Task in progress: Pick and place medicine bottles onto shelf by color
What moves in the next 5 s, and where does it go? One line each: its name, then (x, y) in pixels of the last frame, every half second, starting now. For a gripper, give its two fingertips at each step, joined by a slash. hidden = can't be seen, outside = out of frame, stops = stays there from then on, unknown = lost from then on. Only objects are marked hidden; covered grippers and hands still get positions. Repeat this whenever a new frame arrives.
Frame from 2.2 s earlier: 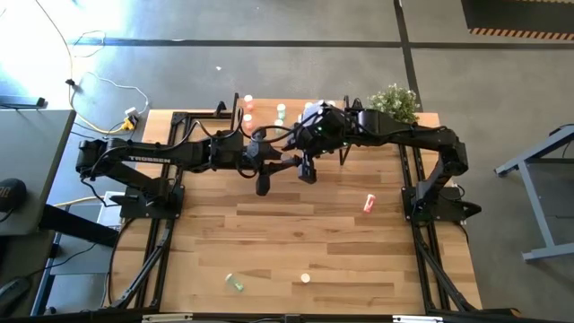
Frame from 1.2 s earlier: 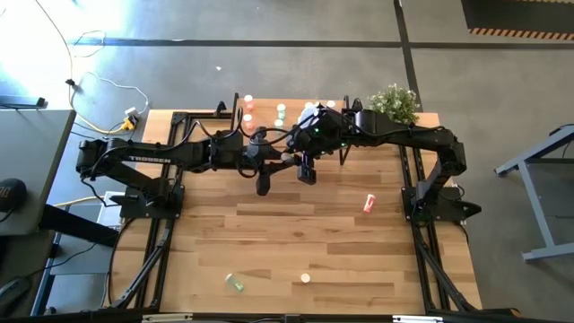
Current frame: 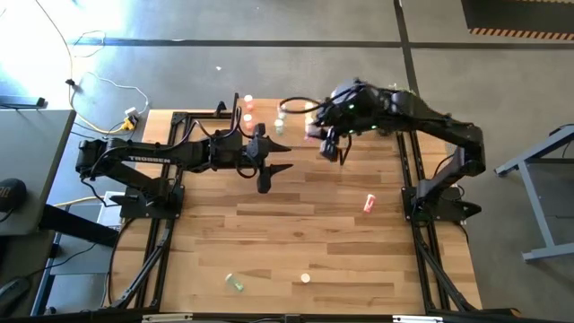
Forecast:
pink medicine bottle with white cap: (309, 134) (324, 126) (339, 119) (337, 121) (332, 125) stops
robot's left gripper: (291, 151)/(293, 165) (291, 147)/(293, 161) (291, 147)/(293, 161) (290, 146)/(293, 160) (290, 146)/(293, 160) (290, 146)/(293, 160) (290, 146)/(293, 160) (290, 143)/(293, 157) (278, 138)/(282, 150) (260, 133)/(264, 146) (256, 132)/(260, 146)
robot's right gripper: (307, 136)/(308, 129) (349, 99)/(353, 93) (353, 112)/(357, 107) (333, 122)/(336, 118) (328, 127)/(331, 122) (328, 127)/(330, 122) (328, 128)/(332, 122) (329, 124)/(333, 117) (335, 129)/(340, 123) (339, 164)/(345, 160) (358, 190)/(366, 188)

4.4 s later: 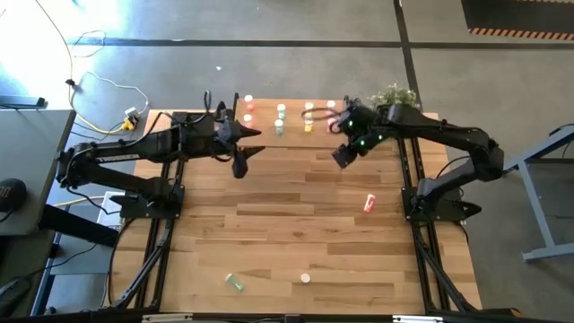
red medicine bottle with white cap: (370, 203) (370, 203) (370, 203) hidden hidden hidden (322, 191) (290, 178) (269, 166) (265, 173) (261, 180)
robot's left gripper: (263, 134)/(267, 147) (256, 132)/(260, 145) (256, 134)/(259, 147) (256, 134)/(259, 147) (256, 133)/(259, 147) (254, 138)/(257, 152) (252, 157)/(253, 170) (252, 167)/(252, 178) (254, 166)/(253, 177) (249, 163)/(247, 176) (252, 169)/(250, 182)
robot's right gripper: (338, 156)/(344, 152) (354, 184)/(362, 181) (365, 200)/(374, 199) (365, 204)/(375, 204) (364, 206)/(374, 207) (360, 208)/(363, 208) (321, 198)/(324, 197) (292, 185)/(294, 182) (270, 172)/(271, 168) (264, 174)/(265, 170) (260, 185)/(261, 181)

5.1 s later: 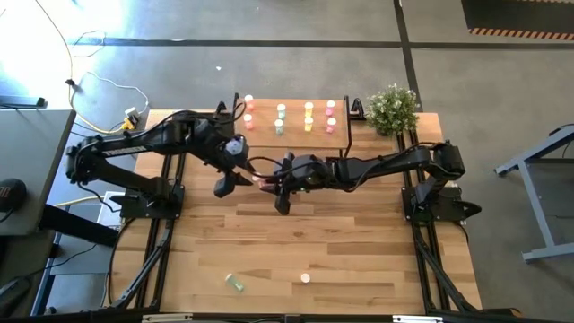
red medicine bottle with white cap: (260, 181) (261, 182) (261, 182) (262, 182) (259, 175) (253, 159) (246, 142) (248, 128) (248, 127) (248, 127) hidden
robot's left gripper: (254, 172)/(252, 184) (263, 177)/(261, 189) (263, 177)/(261, 189) (263, 179)/(262, 186) (262, 179)/(261, 186) (255, 175)/(254, 181) (239, 135)/(240, 142) (247, 127)/(247, 134) stops
robot's right gripper: (261, 187)/(262, 183) (263, 189)/(265, 185) (263, 189)/(264, 185) (263, 189)/(264, 185) (263, 189)/(264, 184) (264, 191)/(267, 181) (268, 174)/(273, 166) (280, 150)/(286, 143) (285, 146)/(291, 139) stops

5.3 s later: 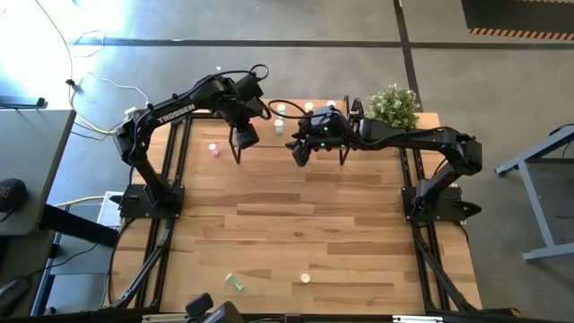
robot's left gripper: (247, 129)/(249, 134) (247, 129)/(249, 135) (246, 128)/(250, 137) (244, 126)/(248, 135) (240, 121)/(244, 130) (223, 127)/(228, 136) (211, 130)/(219, 137) (212, 141)/(220, 146) (212, 151)/(220, 158) (212, 154)/(220, 161) (212, 161)/(220, 166)
robot's right gripper: (286, 144)/(292, 136) (287, 142)/(292, 135) (287, 142)/(292, 135) (287, 142)/(292, 135) (287, 143)/(292, 135) (287, 143)/(292, 135) (287, 143)/(292, 135) (287, 143)/(292, 135) (287, 144)/(292, 135) (292, 131)/(297, 123) (311, 97)/(319, 91)

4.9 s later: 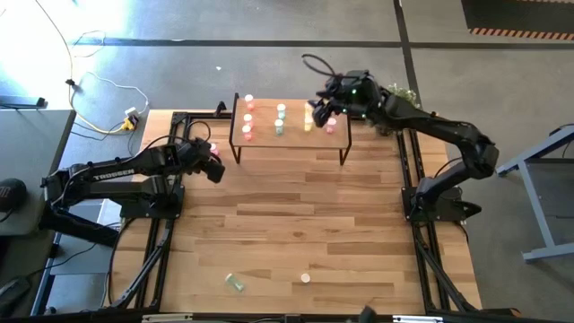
robot's left gripper: (210, 158)/(218, 163) (213, 163)/(220, 168) (205, 164)/(214, 167) (205, 159)/(216, 161) (209, 159)/(220, 159) (208, 148)/(220, 148) (207, 145)/(218, 145) (207, 146)/(219, 146) (211, 147)/(217, 147) (210, 148)/(216, 148) (200, 139)/(206, 140)
robot's right gripper: (307, 103)/(314, 97) (328, 75)/(336, 69) (334, 70)/(342, 63) (334, 70)/(343, 63) (334, 70)/(343, 63) (335, 73)/(343, 65) stops

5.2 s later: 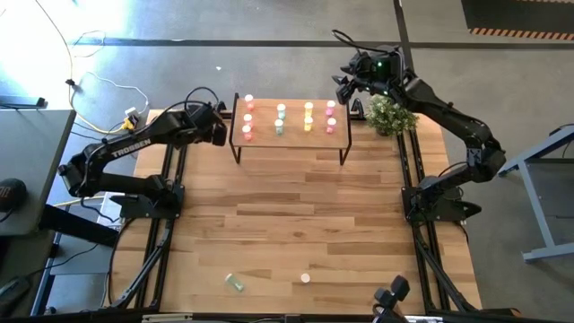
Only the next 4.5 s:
pink medicine bottle with white cap: hidden hidden hidden (274, 153) (288, 164) (293, 162) (295, 160) (295, 160) (300, 148) (300, 137)
robot's left gripper: (200, 132)/(206, 133) (209, 102)/(215, 105) (242, 113)/(245, 118) (276, 146)/(276, 154) (294, 161)/(294, 169) (300, 156)/(300, 164) (300, 156)/(300, 163) (300, 155)/(300, 164) (294, 139)/(296, 155) (294, 129)/(296, 145)
robot's right gripper: (333, 77)/(341, 70) (321, 92)/(327, 83) (301, 140)/(304, 130) (294, 162)/(296, 151) (294, 170)/(294, 158) (295, 175)/(295, 163) (295, 171)/(295, 164) (295, 170)/(295, 165) (299, 159)/(300, 155) (297, 145)/(298, 140)

